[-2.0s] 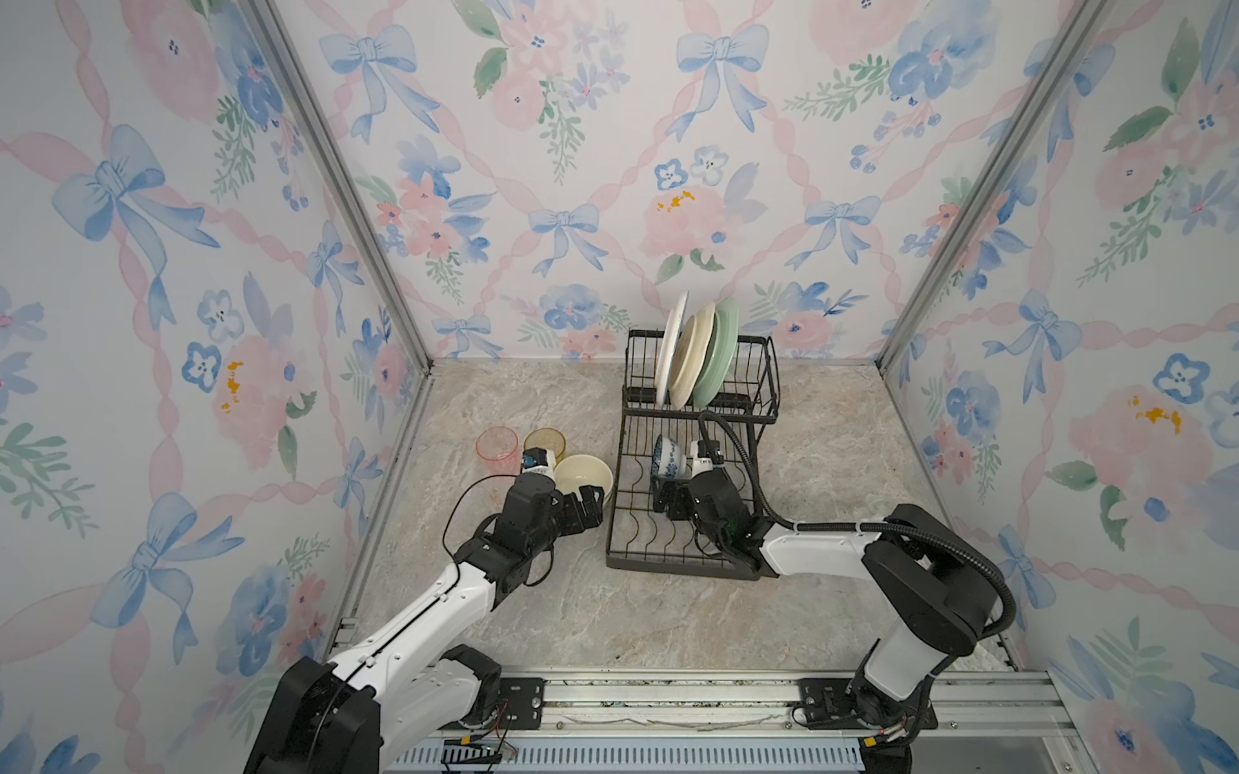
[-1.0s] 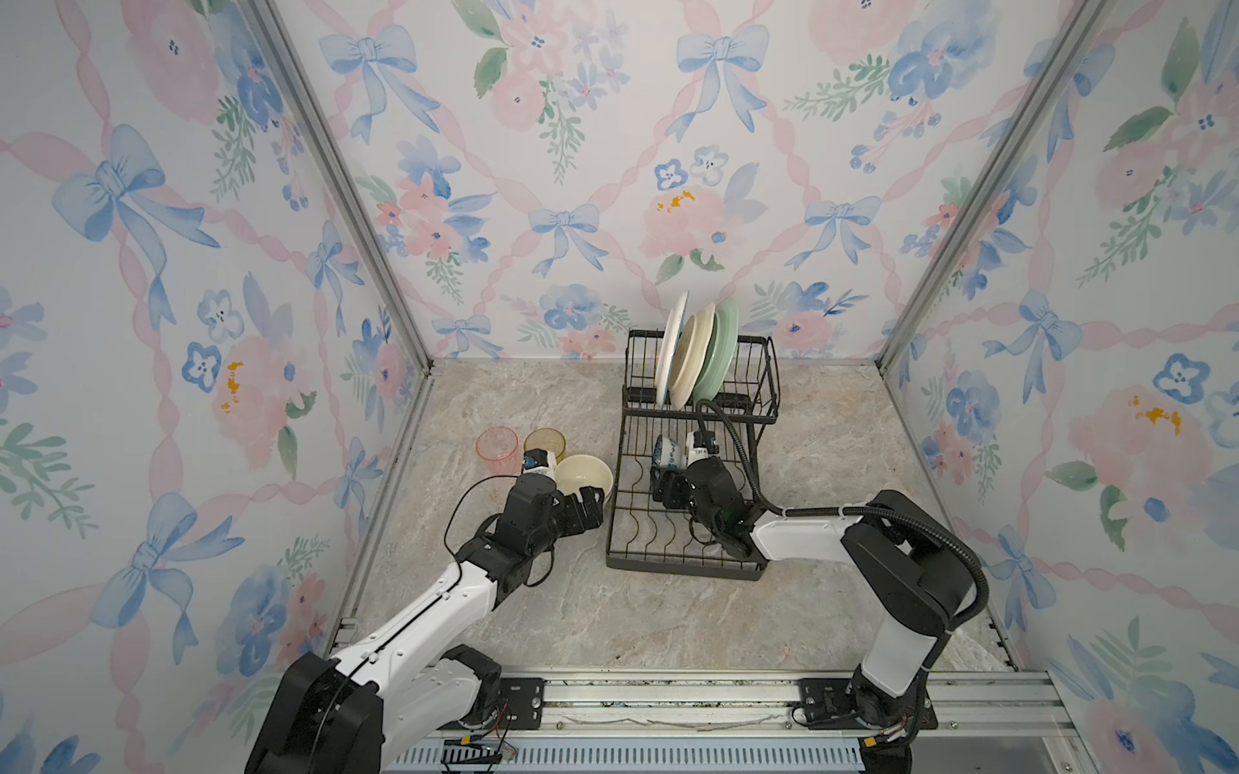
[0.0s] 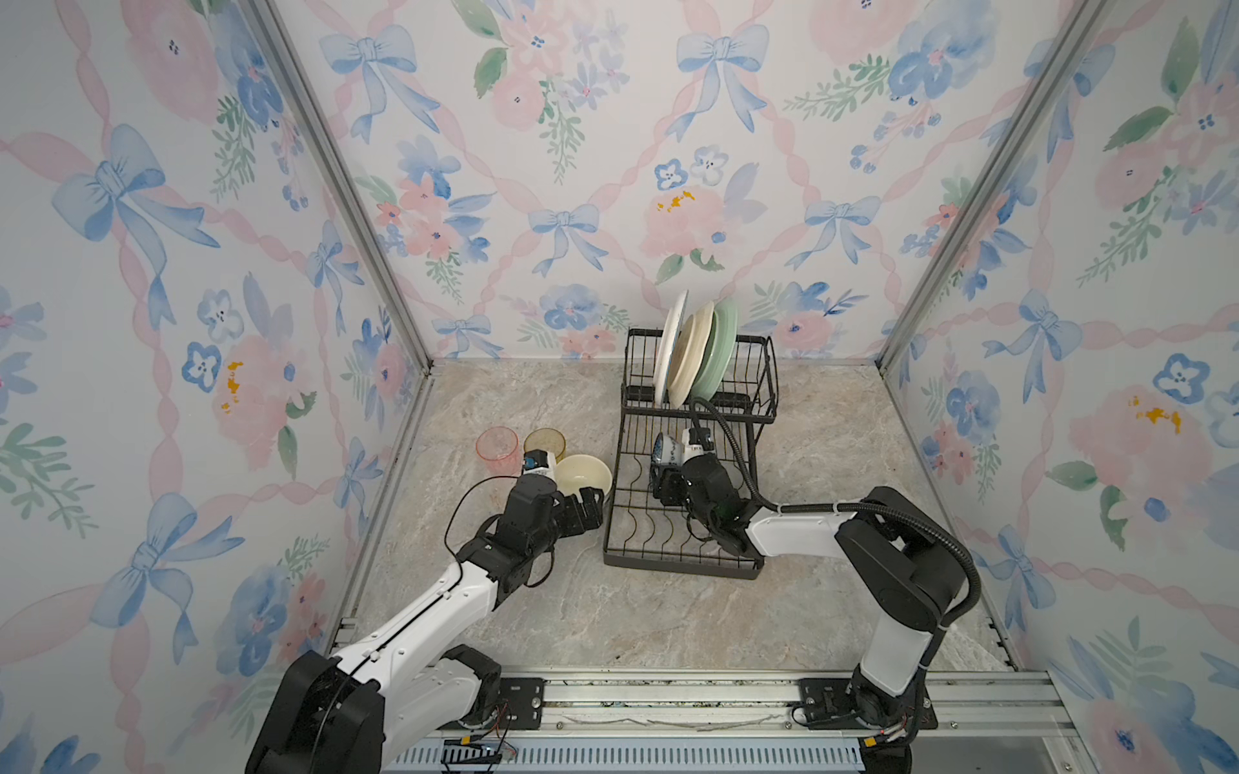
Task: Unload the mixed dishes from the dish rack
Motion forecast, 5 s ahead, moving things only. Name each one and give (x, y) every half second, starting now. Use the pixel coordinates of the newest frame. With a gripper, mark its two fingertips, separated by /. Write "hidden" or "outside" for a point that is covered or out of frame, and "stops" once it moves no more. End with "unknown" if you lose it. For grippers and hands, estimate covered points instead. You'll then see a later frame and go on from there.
blue and white patterned bowl: (668, 459) (674, 459) (679, 464) (682, 468) (683, 471) (675, 475) (678, 471) (702, 448) (714, 426) stops
robot's left gripper: (559, 504)/(602, 494) (559, 503)/(602, 494) (564, 505)/(607, 497) (572, 503)/(614, 494) (586, 505)/(627, 496) (605, 505)/(646, 499) (618, 500)/(658, 493) (620, 491)/(662, 485) (626, 486)/(669, 479) stops
robot's right gripper: (652, 466)/(681, 467) (656, 469)/(686, 467) (659, 474)/(690, 471) (672, 479)/(704, 477) (672, 482)/(703, 483) (663, 489)/(693, 489) (664, 487)/(687, 488) (689, 480)/(713, 486) (741, 485)/(770, 498) (763, 491)/(793, 506) (765, 496)/(796, 511)

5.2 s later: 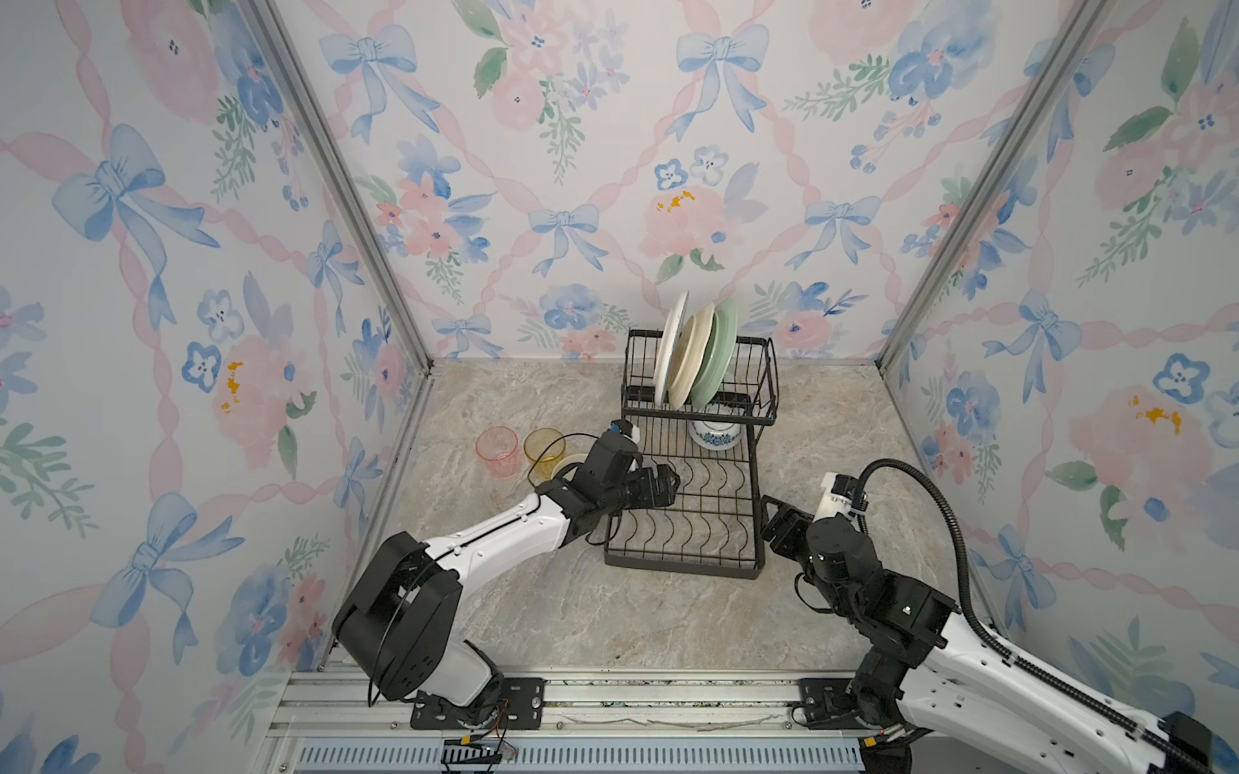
robot's left gripper: (635, 485)/(679, 481) (617, 489)/(662, 486) (607, 481)/(652, 479) (593, 480)/(639, 479) (608, 410)/(654, 406) (623, 389)/(664, 387) (634, 370)/(670, 372) (650, 361)/(674, 363) (653, 358)/(663, 359) (652, 354)/(661, 355) (650, 345)/(658, 345)
robot's right gripper: (764, 498)/(795, 512) (749, 484)/(788, 492) (705, 416)/(740, 414) (702, 397)/(734, 396) (734, 407)/(768, 405) (776, 449)/(811, 448) (786, 461)/(823, 462) (799, 471)/(838, 472) (811, 481)/(856, 487) (819, 480)/(866, 489) (820, 478)/(866, 487)

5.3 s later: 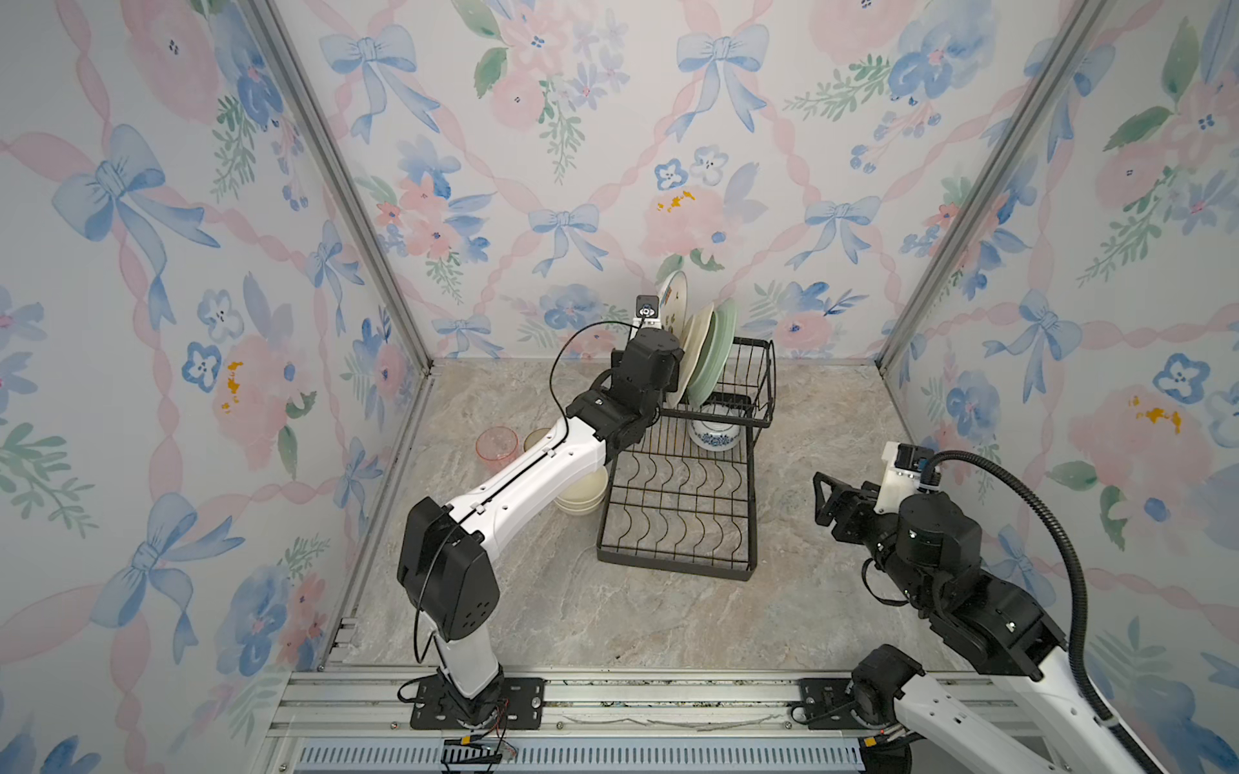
white watermelon-patterned plate: (670, 325) (664, 300) (633, 302) (582, 367) (580, 424) (603, 454) (612, 458) (617, 451) (624, 449) (632, 447) (642, 460)
robot's left gripper: (648, 342)/(655, 342) (641, 321)/(649, 321) (609, 327)/(617, 327) (556, 389)/(564, 388) (558, 459)/(564, 457) (578, 479)/(582, 477) (583, 483)/(586, 481) (601, 478)/(603, 477) (604, 476)/(605, 475) (614, 474)/(615, 473) (613, 487)/(626, 477)
robot's right gripper: (816, 475)/(862, 484) (801, 466)/(845, 473) (787, 454)/(830, 458) (765, 451)/(799, 458) (711, 472)/(741, 471) (670, 471)/(703, 467) (653, 466)/(680, 463) (652, 463)/(670, 461) (669, 448)/(670, 448) (678, 449)/(681, 450) (682, 467)/(685, 467)

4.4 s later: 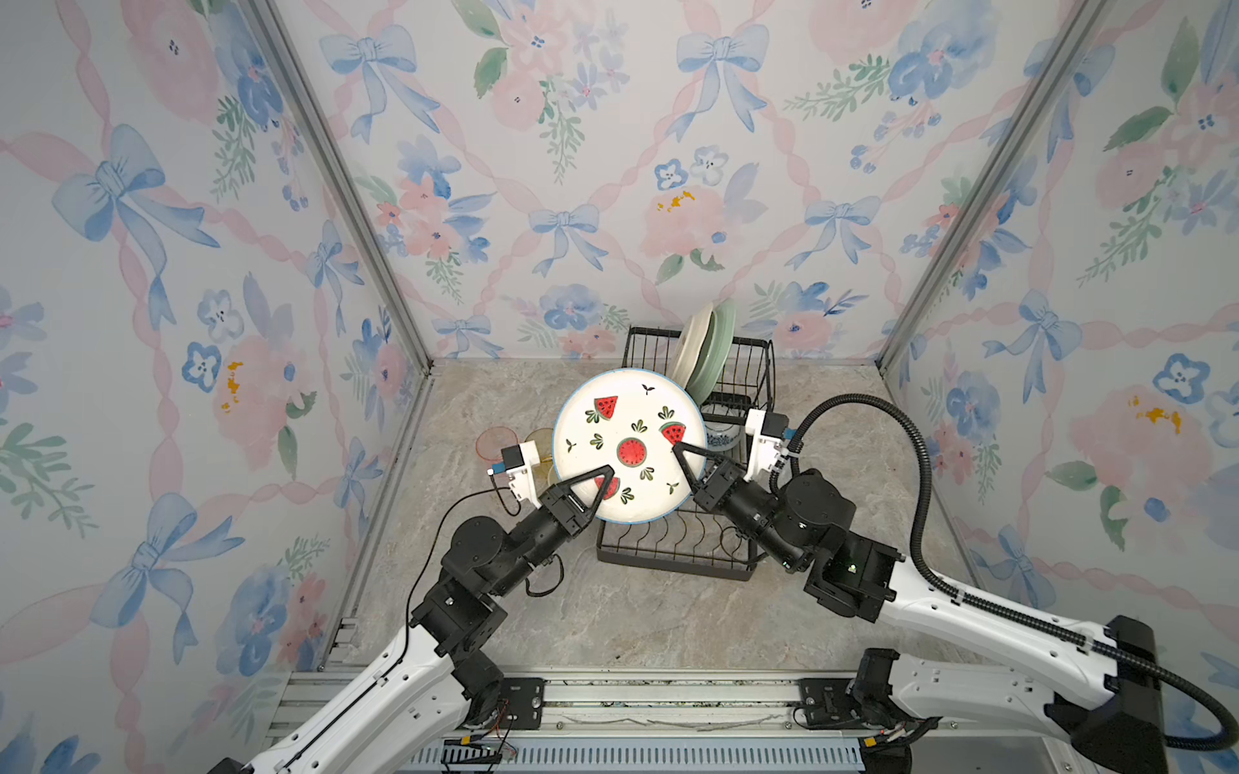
white watermelon-patterned plate: (629, 445) (640, 455) (648, 473) (679, 474) (759, 493) (830, 511) (876, 504) (861, 510) (846, 516) stops
robot's right gripper: (675, 447)/(678, 448) (682, 460)/(685, 461) (685, 472)/(688, 473) (719, 473)/(722, 475) (795, 493)/(798, 495) (869, 526)/(873, 528) (916, 514)/(921, 517) (896, 518)/(901, 521) (877, 525)/(881, 529) (875, 521)/(878, 526) (866, 541)/(874, 554)

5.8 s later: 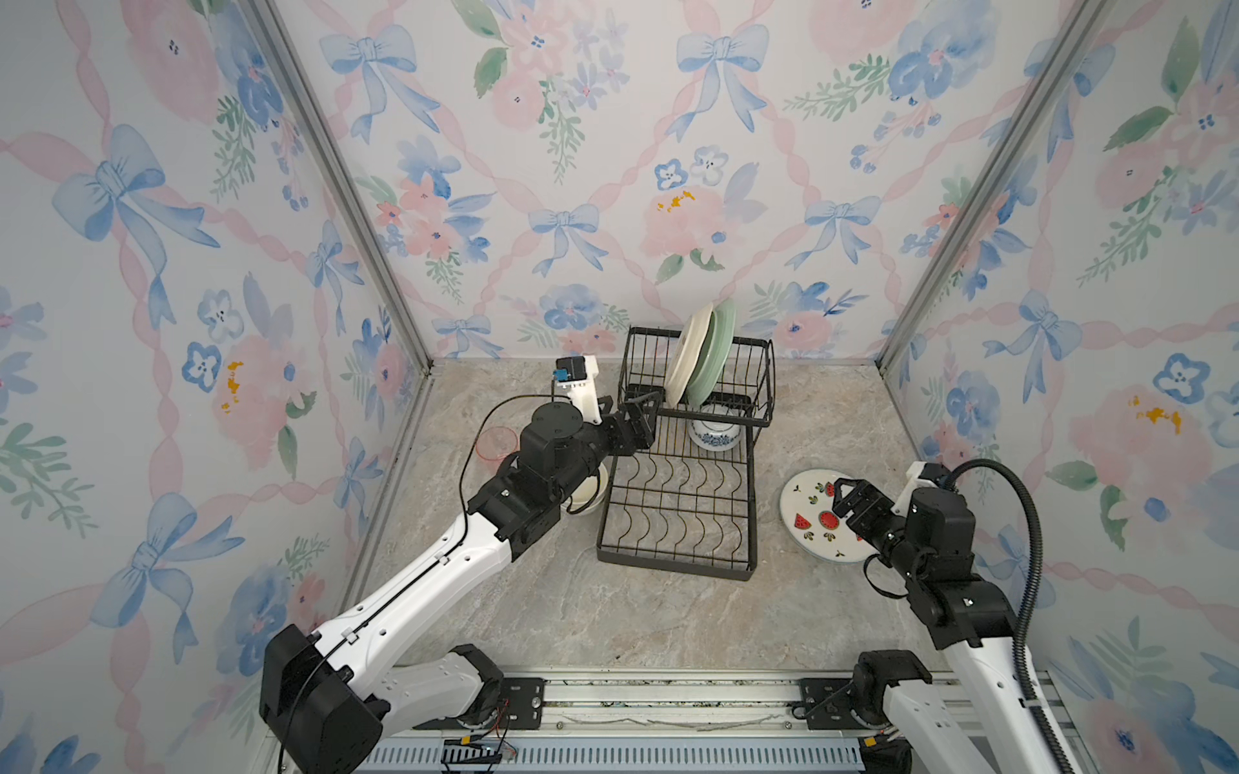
cream floral plate: (689, 354) (689, 354) (689, 354) (689, 354) (687, 352) (684, 346) (685, 340) (689, 337) (691, 337) (685, 327) (662, 320)
robot's left gripper: (614, 400)/(658, 397) (651, 374)/(696, 385) (665, 375)/(704, 384) (673, 369)/(703, 376) (668, 364)/(692, 369) (667, 359)/(679, 361) (662, 356)/(672, 357) (666, 344)/(673, 345) (670, 342)/(676, 343) (667, 332)/(673, 333) (638, 334)/(644, 334)
robot's right gripper: (837, 482)/(872, 510) (831, 507)/(869, 531) (840, 516)/(883, 542) (844, 523)/(889, 550) stops

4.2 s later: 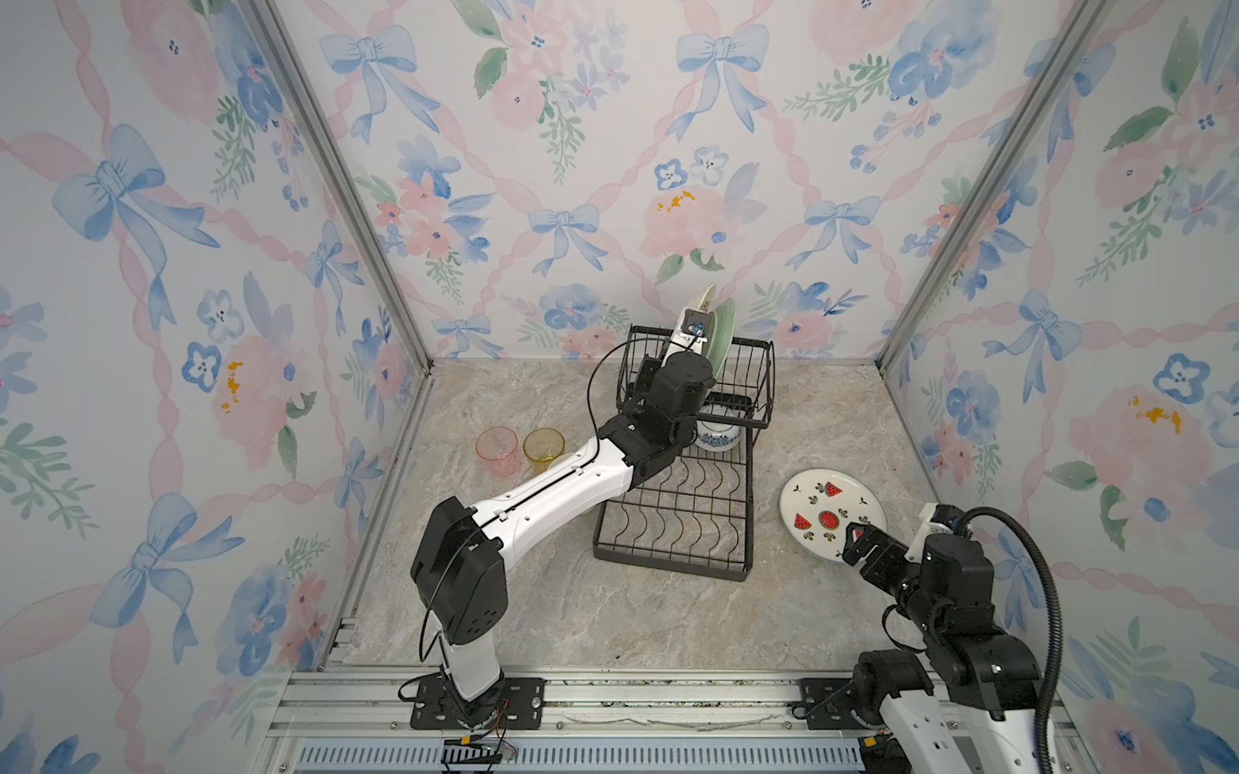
cream floral plate: (691, 337) (681, 321) (648, 319) (618, 383) (662, 439) (685, 445) (707, 455) (713, 454) (716, 459) (769, 470) (846, 505)
robot's left gripper: (670, 340)/(676, 341) (661, 326)/(667, 328) (617, 337)/(624, 338) (581, 395)/(587, 394) (622, 444)/(627, 443) (644, 451)/(647, 450) (665, 459)/(667, 457) (673, 455)/(675, 454) (662, 450)/(679, 437) (660, 441)/(681, 428) (631, 426)/(663, 421)
robot's right gripper: (849, 526)/(897, 555) (847, 527)/(895, 555) (839, 518)/(883, 542) (821, 491)/(845, 510) (761, 496)/(780, 503) (735, 486)/(760, 491) (734, 475)/(750, 478) (744, 465)/(746, 466) (750, 470)/(752, 471) (799, 486)/(801, 488) (880, 528)/(883, 532)

